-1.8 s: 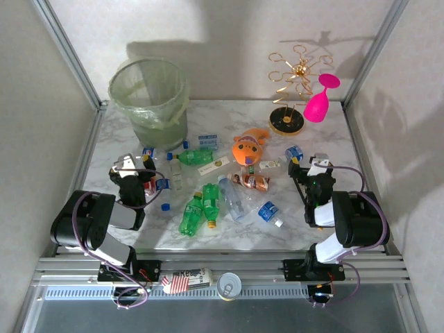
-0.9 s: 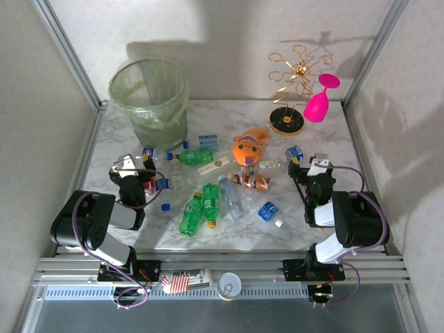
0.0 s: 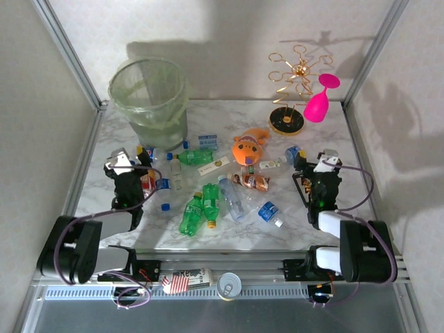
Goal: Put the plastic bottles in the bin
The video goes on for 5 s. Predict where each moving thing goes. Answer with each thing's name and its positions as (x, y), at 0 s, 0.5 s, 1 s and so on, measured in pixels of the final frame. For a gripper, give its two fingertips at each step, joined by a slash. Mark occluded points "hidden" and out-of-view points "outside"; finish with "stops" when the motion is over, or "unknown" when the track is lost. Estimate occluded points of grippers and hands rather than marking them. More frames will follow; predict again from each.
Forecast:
clear bottle with blue label and white cap: (263, 207) (263, 207) (263, 207) (263, 209) (261, 209) (254, 191) (246, 158) (239, 141) (236, 142) stops
robot's left gripper: (114, 157)/(137, 148) (132, 144)/(152, 133) (171, 148)/(189, 141) (175, 150)/(193, 144) (175, 149)/(193, 143) (175, 145)/(193, 138) (180, 132)/(198, 130) (211, 154)/(227, 163) (226, 150)/(242, 158) (232, 148)/(246, 155) (235, 148)/(245, 152)
robot's right gripper: (304, 151)/(328, 155) (290, 142)/(312, 150) (257, 175)/(276, 177) (251, 206)/(271, 202) (250, 208)/(266, 203) (244, 194)/(258, 189) (238, 144)/(250, 144) (229, 130)/(238, 133) (226, 132)/(233, 135) (226, 137)/(234, 139) (225, 135)/(235, 138)

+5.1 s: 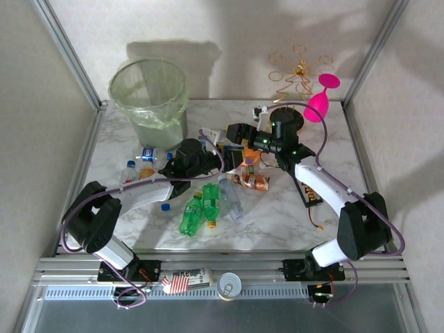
clear bottle with blue label and white cap: (234, 144) (196, 98) (161, 64) (146, 63) (148, 74) hidden hidden hidden hidden hidden hidden
robot's left gripper: (234, 148)/(244, 152) (210, 132)/(222, 133) (156, 60)/(171, 57) (142, 73)/(157, 69) (140, 85)/(160, 79) (134, 77)/(160, 69) (187, 123)/(207, 122) (211, 147)/(229, 147) (206, 149)/(225, 147) (203, 147)/(223, 145) (201, 147)/(221, 145)
robot's right gripper: (225, 131)/(237, 135) (246, 114)/(265, 119) (247, 135)/(265, 141) (250, 139)/(269, 144) (252, 143)/(271, 148) (258, 143)/(279, 151) (263, 151)/(284, 162) (270, 157)/(286, 172) (267, 156)/(280, 171) (267, 160)/(279, 177) (261, 160)/(273, 177)

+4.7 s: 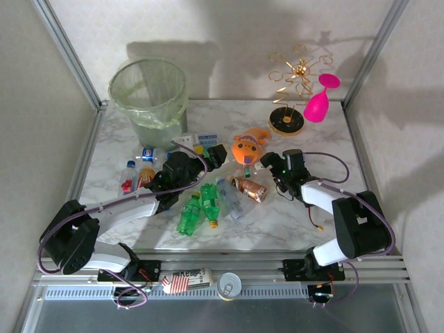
clear bottle with white label and green neck band: (261, 167) (261, 165) (262, 163) (261, 156) (253, 148) (247, 149) (237, 141) (194, 100) (151, 58) (146, 74) hidden
robot's left gripper: (203, 147)/(223, 145) (198, 148)/(218, 146) (196, 148)/(217, 146) (207, 144)/(226, 146) (235, 156)/(249, 164) (242, 163)/(250, 168) (242, 160)/(248, 163) (209, 118)/(218, 119) (146, 64)/(156, 62) (148, 90)/(158, 88) (138, 91)/(163, 84)
robot's right gripper: (264, 161)/(276, 178) (261, 159)/(272, 175) (261, 158)/(270, 171) (262, 143)/(273, 152) (251, 139)/(262, 144) (245, 141)/(256, 145) (246, 138)/(260, 141) (250, 141)/(268, 146) (251, 145)/(269, 150) (253, 146)/(272, 151) (255, 146)/(274, 151)

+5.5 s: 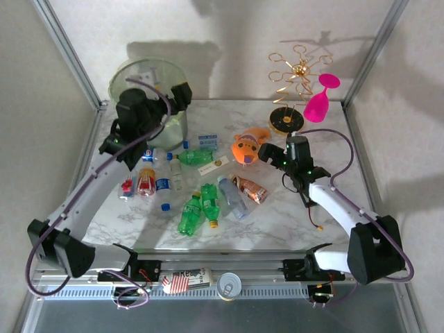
clear bottle with blue label and white cap: hidden (300, 155) (300, 155) (299, 155) (296, 151) (297, 152) (292, 146) (270, 139) (255, 141) (252, 141) (240, 134)
robot's left gripper: (159, 87)/(185, 83) (207, 138)/(226, 138) (212, 150)/(231, 147) (207, 151)/(226, 148) (202, 152)/(222, 148) (201, 151)/(221, 147) (201, 149)/(221, 146) (231, 151)/(246, 155) (248, 162)/(257, 166) (252, 163)/(255, 164) (240, 154)/(244, 154)
robot's right gripper: (263, 150)/(284, 158) (292, 150)/(310, 163) (300, 147)/(315, 163) (297, 143)/(310, 158) (296, 142)/(306, 156) (295, 144)/(303, 155) (294, 135)/(301, 144) (263, 131)/(271, 136) (248, 136)/(257, 140) (246, 135)/(256, 139) (250, 128)/(267, 135)

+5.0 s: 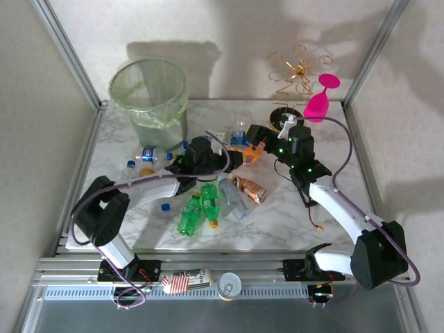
clear bottle with blue label and white cap: (240, 134) (193, 73) (142, 53) (142, 66) hidden hidden hidden hidden hidden hidden hidden
clear bottle with red flower label and blue cap: (128, 181) (128, 181) (128, 181) (128, 181) (128, 181) (128, 181) (128, 181) (128, 181) (128, 181) (127, 182) (120, 174)
robot's left gripper: (240, 154)/(244, 155) (198, 94)/(203, 94) (153, 77)/(159, 75) (145, 88)/(159, 83) (140, 89)/(163, 80) (116, 114)/(139, 101) (103, 174)/(120, 155) (116, 184)/(134, 167) (118, 186)/(135, 170) (118, 188)/(132, 176) (117, 181)/(125, 172)
robot's right gripper: (250, 128)/(267, 135) (255, 137)/(274, 144) (255, 138)/(274, 145) (256, 140)/(275, 147) (257, 140)/(276, 147) (255, 143)/(273, 150) stops

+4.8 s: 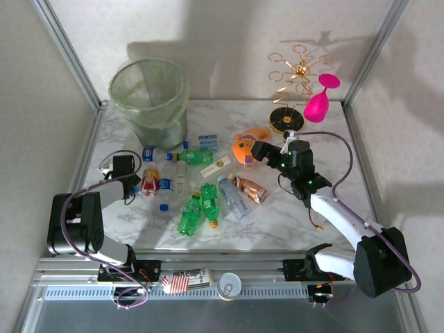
clear bottle with red flower label and blue cap: (126, 182) (111, 163) (106, 121) (132, 74) hidden hidden hidden hidden hidden hidden hidden
brown coffee bottle: (250, 189) (250, 189) (250, 189) (250, 189) (250, 189) (250, 189) (250, 189) (250, 190) (251, 189) (253, 183) (248, 166)
robot's left gripper: (120, 186)/(129, 178) (107, 165)/(115, 156) (98, 123)/(105, 115) (131, 65)/(140, 60) (147, 83)/(157, 78) (142, 84)/(163, 74) (163, 96)/(185, 89) (199, 138)/(218, 133) (210, 156)/(228, 150) stops
robot's right gripper: (255, 145)/(274, 151) (254, 146)/(272, 152) (247, 148)/(264, 153) (246, 147)/(262, 152) (247, 148)/(264, 152) (247, 152)/(265, 156) (237, 164)/(258, 164) (236, 187)/(258, 182) (244, 193)/(264, 189) (250, 200)/(263, 197) (246, 187)/(258, 185)

